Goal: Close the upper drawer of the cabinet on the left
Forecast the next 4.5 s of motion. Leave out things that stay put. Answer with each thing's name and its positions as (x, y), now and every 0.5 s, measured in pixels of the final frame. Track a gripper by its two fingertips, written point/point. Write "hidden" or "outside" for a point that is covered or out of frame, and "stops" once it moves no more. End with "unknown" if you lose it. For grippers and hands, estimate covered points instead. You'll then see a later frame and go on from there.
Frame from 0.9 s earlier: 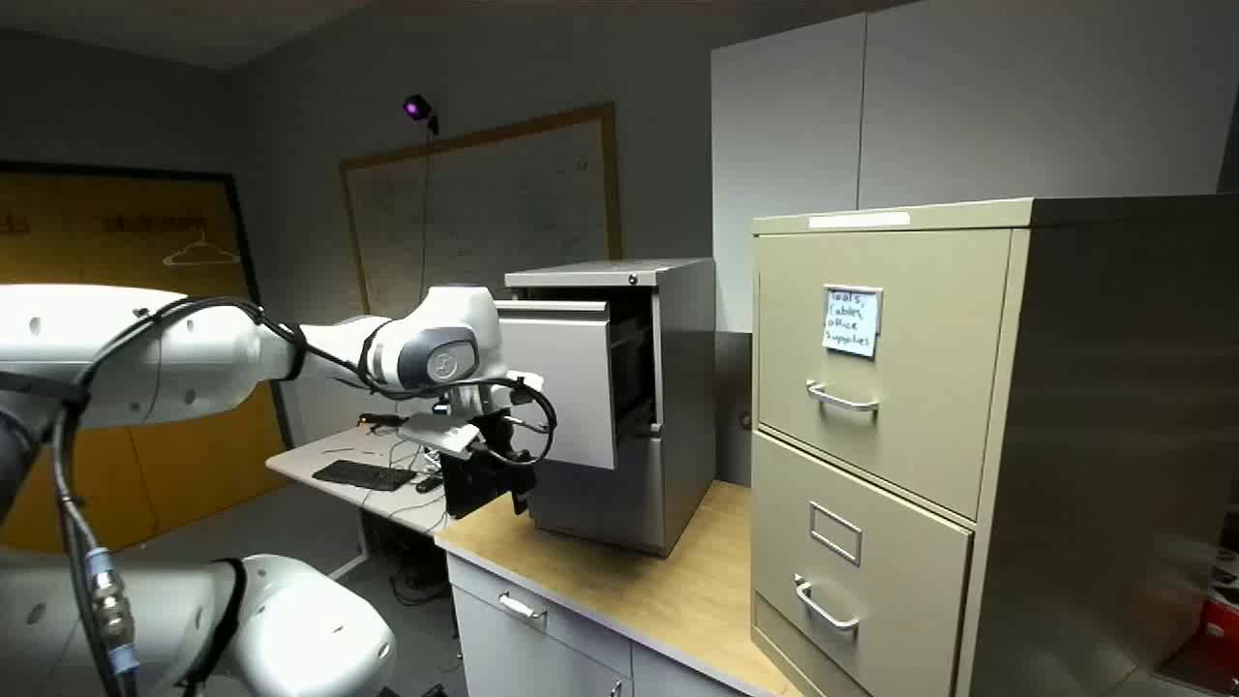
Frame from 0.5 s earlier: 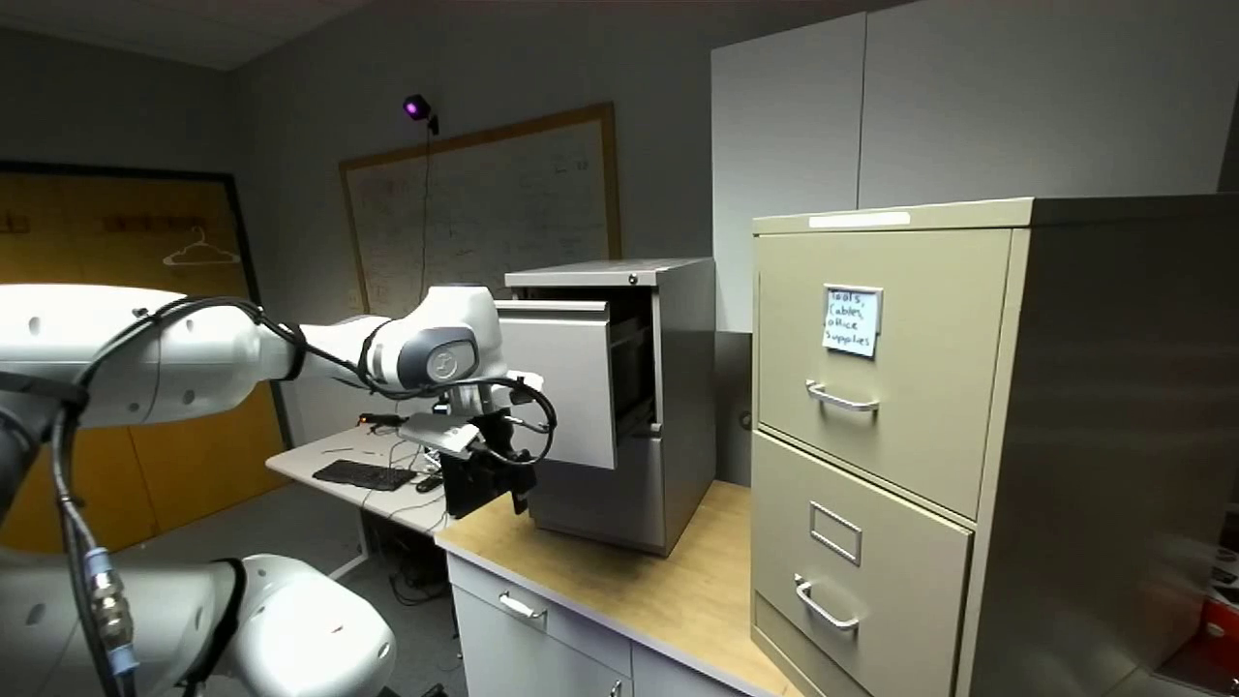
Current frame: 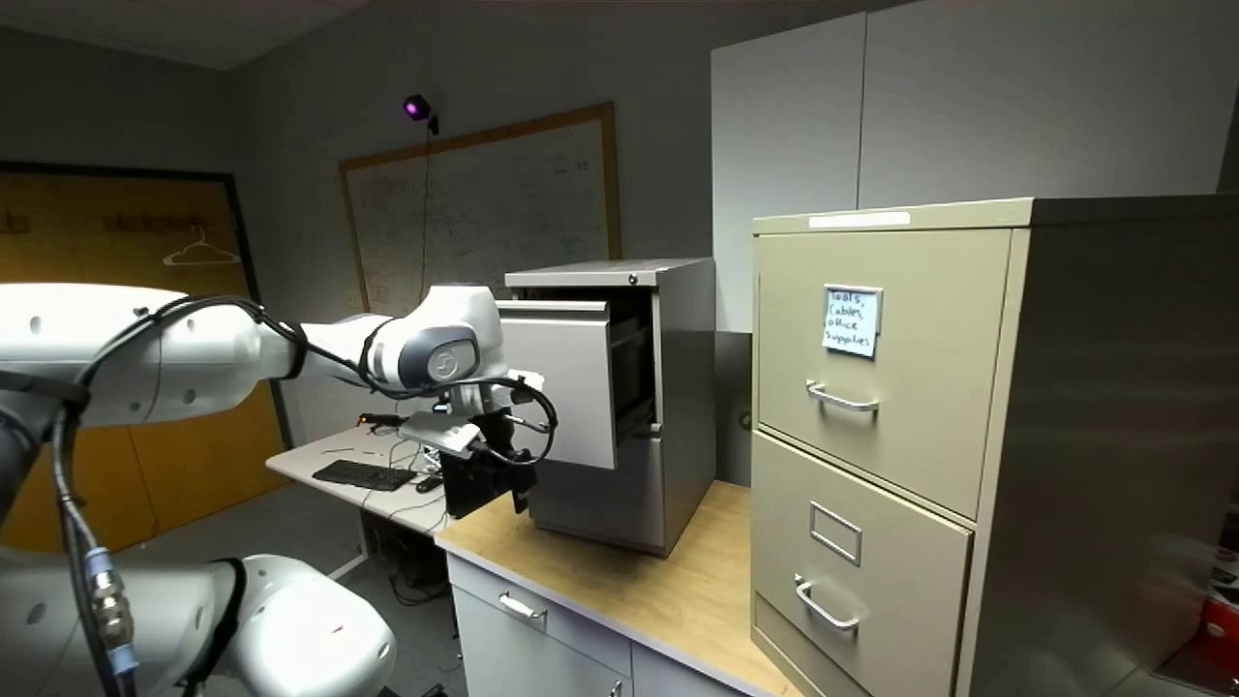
gray metal cabinet drawer: (540, 379) (540, 379) (540, 379) (541, 378) (544, 376) (548, 374) (561, 365) (572, 360) (579, 357) (583, 356)
gripper: (522, 508)/(485, 493) (535, 457)/(499, 442) (534, 388)/(518, 384) (530, 333)/(530, 333) (531, 314)/(531, 314) (540, 312)/(540, 312) (557, 307)/(557, 307) (566, 305)/(566, 305) (572, 303)/(572, 303) (580, 301)/(580, 301)

